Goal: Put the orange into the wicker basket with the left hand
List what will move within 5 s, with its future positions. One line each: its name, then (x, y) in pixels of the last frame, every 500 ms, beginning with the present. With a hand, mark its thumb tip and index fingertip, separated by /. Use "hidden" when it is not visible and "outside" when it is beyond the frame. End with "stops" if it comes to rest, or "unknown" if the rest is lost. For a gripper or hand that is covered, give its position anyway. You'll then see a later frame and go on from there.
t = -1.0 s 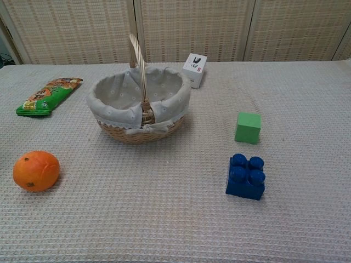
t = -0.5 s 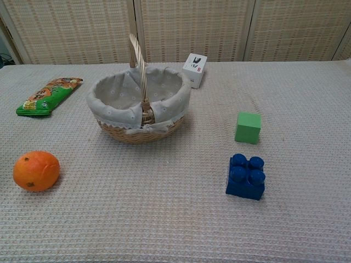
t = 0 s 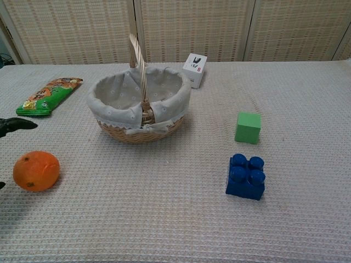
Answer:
orange: (36, 171) (36, 171) (35, 174) (31, 148) (63, 78) (98, 58) (121, 67) (124, 76) (121, 113) stops
left robot hand: (4, 184)/(37, 125) (31, 192)/(60, 140) (43, 194)/(67, 158) (46, 165)/(59, 140) (78, 95)/(88, 71) (113, 75)/(119, 52) (135, 82)/(138, 62) (138, 79)/(139, 54) (135, 85)/(134, 48) (66, 98)/(84, 56) outside

